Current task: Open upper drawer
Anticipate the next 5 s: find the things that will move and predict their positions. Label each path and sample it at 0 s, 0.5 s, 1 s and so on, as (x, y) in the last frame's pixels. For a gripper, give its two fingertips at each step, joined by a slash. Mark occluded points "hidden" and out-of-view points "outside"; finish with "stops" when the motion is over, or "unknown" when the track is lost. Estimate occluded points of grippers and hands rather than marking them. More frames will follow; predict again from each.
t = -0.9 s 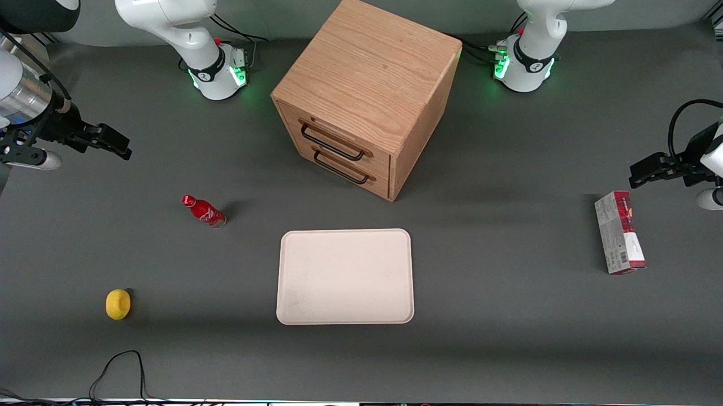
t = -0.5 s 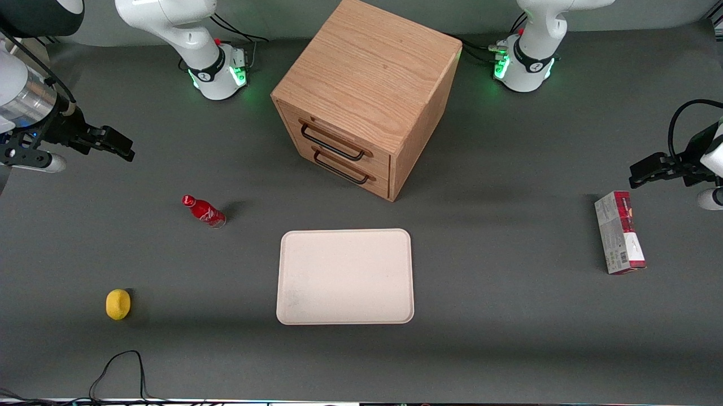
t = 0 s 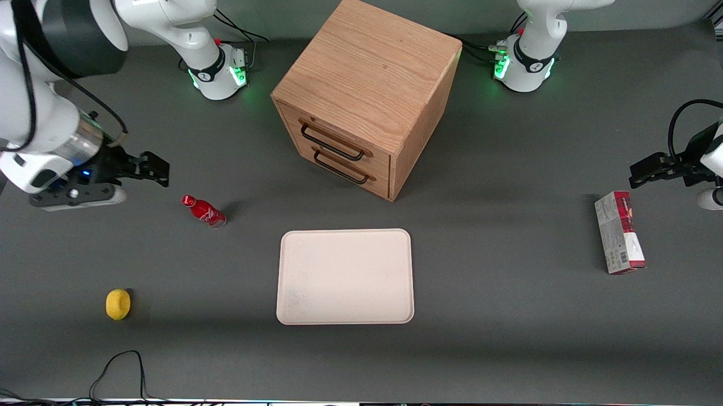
upper wooden drawer with black handle: (358, 100) (358, 100) (358, 100) (358, 100) (358, 100) (358, 100) (358, 100) (348, 117) (328, 149) (317, 168) (313, 174)
gripper: (123, 188)/(166, 183) (230, 177)/(266, 153) (288, 152)/(313, 121) (308, 175)/(325, 143) (317, 172)/(331, 139) (324, 178)/(338, 146) (328, 183)/(341, 151) (311, 204)/(327, 172) (279, 232)/(299, 201) (262, 248)/(283, 218) (248, 256)/(273, 224)

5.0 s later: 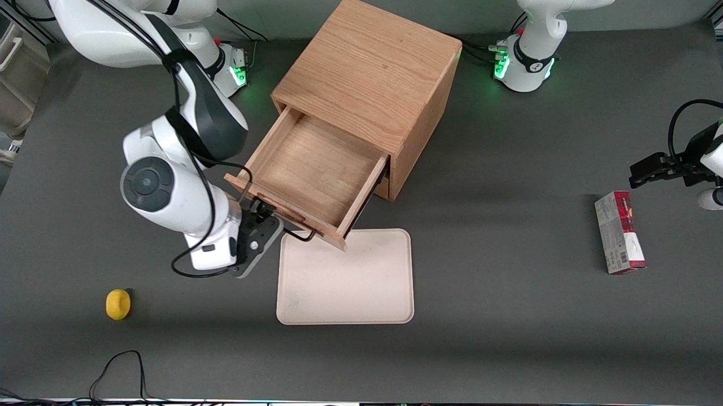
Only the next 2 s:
gripper: (245, 256)/(270, 224) (129, 253)/(169, 226) (118, 177)/(161, 173) (86, 135)/(130, 134) (85, 142)/(127, 142)

